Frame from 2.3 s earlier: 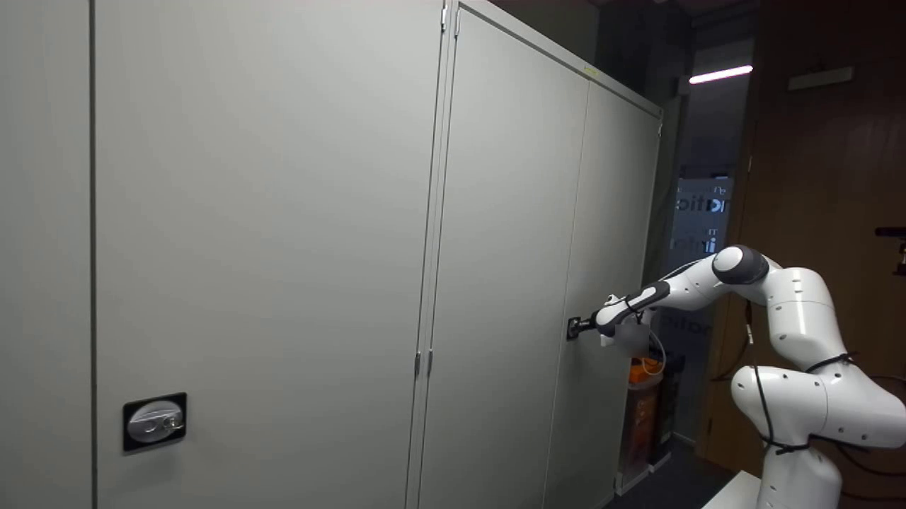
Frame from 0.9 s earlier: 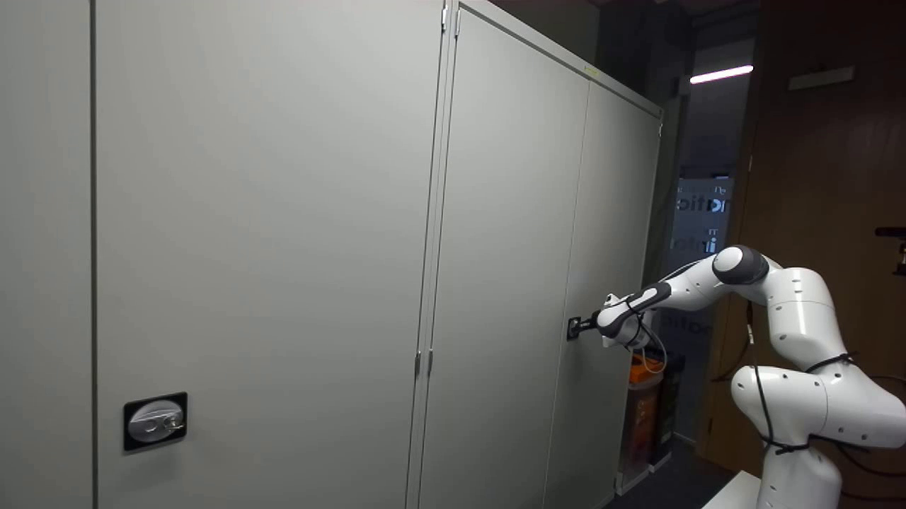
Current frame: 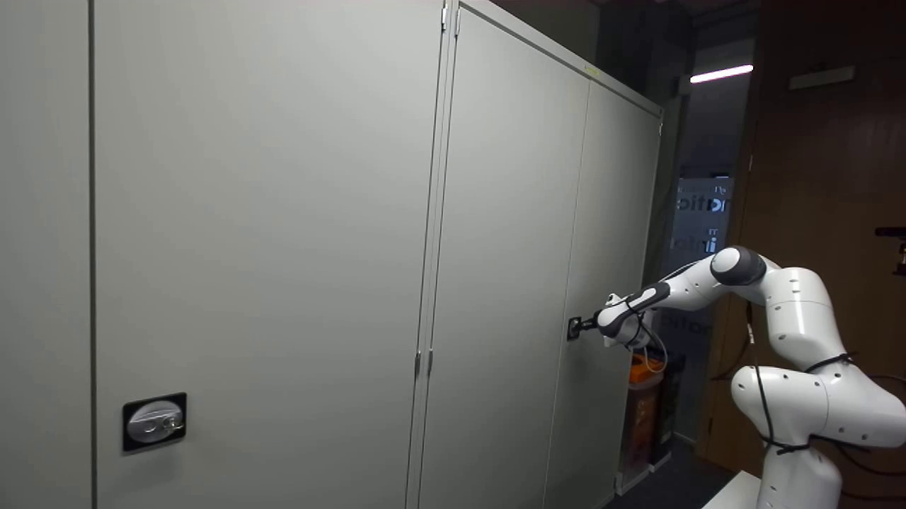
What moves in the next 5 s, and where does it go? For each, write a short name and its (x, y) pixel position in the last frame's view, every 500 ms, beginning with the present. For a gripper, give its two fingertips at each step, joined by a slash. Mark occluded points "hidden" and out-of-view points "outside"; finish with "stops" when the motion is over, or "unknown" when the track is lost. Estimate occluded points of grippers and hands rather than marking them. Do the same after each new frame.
gripper: (584, 327)/(573, 330) (590, 328)/(574, 331) (606, 332)/(589, 334) (606, 333)/(588, 334) (601, 331)/(582, 330) (610, 333)/(590, 334) (608, 334)/(587, 335) (626, 324)/(606, 325) (647, 317)/(627, 318) (657, 316)/(637, 318) (658, 315)/(637, 317)

